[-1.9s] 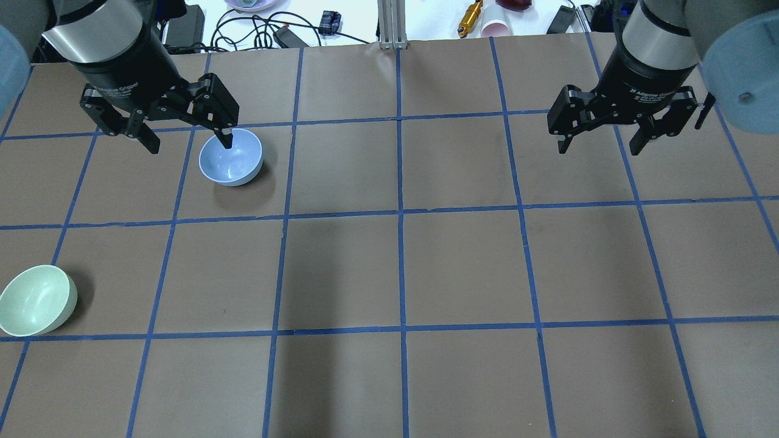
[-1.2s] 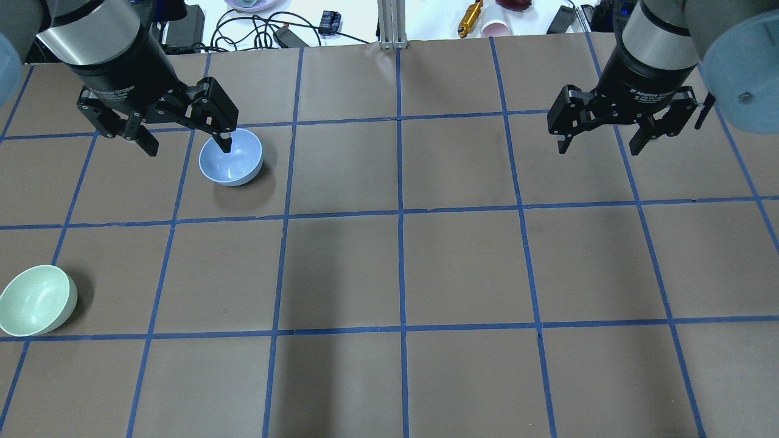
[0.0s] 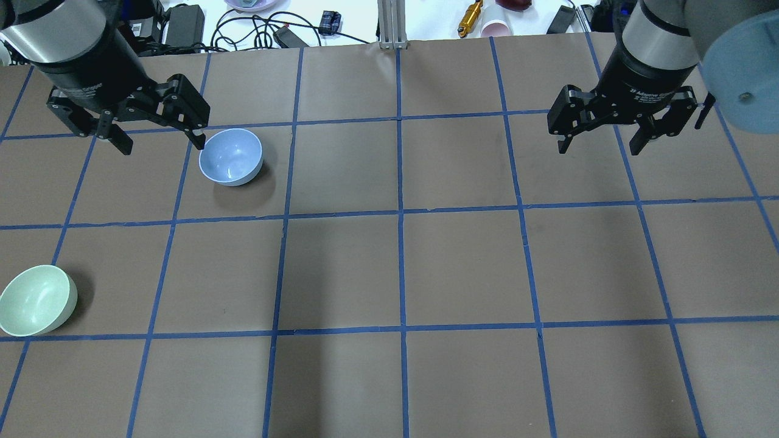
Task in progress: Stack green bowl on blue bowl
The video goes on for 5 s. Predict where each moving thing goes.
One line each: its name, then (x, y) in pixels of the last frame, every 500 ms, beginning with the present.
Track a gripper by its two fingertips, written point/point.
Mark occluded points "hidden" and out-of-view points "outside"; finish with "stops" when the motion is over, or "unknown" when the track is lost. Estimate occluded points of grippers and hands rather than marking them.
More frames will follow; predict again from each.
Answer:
left gripper: (127, 153)/(201, 148) (56, 163)/(124, 156) (17, 213)/(48, 203) outside outside (0, 315)/(3, 287) (0, 322)/(15, 293) (0, 328)/(27, 298) (0, 334)/(39, 303) (0, 333)/(39, 305) (13, 323)/(34, 309)

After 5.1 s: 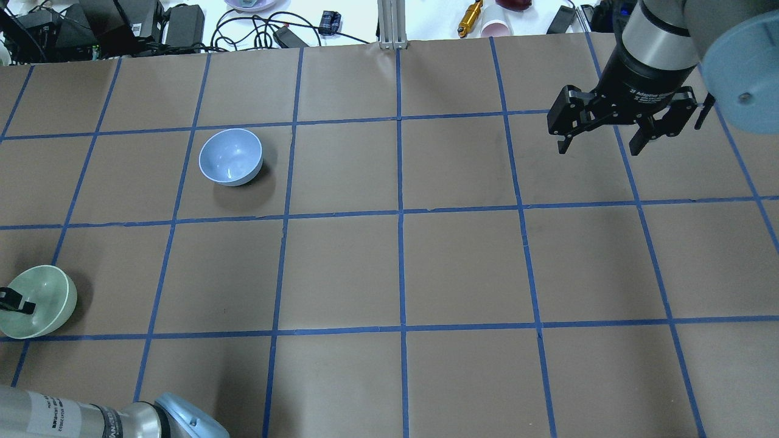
green bowl: (37, 302) (39, 303) (32, 293) (23, 260) (49, 210) (99, 160) (165, 109) (182, 105) (193, 114) (202, 119) (209, 122)
left gripper: (15, 321)/(33, 309) (18, 320)/(34, 309) (11, 310)/(23, 299) (6, 277)/(11, 267) (28, 229)/(39, 221) (74, 182)/(87, 175) (140, 135)/(152, 129) (160, 130)/(170, 126) (172, 137)/(182, 132) (181, 141)/(191, 136) (187, 144)/(197, 139)

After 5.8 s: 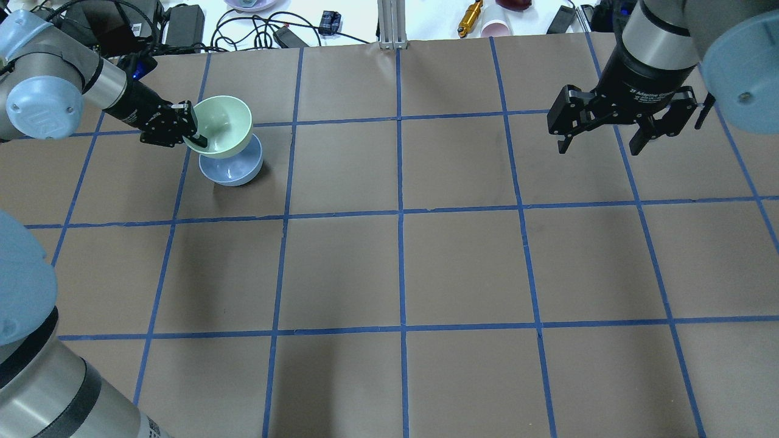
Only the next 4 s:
green bowl: (219, 127) (226, 143) (227, 152) stops
left gripper: (197, 147)/(207, 142) (196, 153)/(208, 146) (179, 152)/(209, 134) (160, 141)/(200, 120) (154, 130)/(203, 114) (156, 128)/(218, 118) (157, 136)/(227, 128) (154, 141)/(227, 135) (149, 145)/(223, 140)

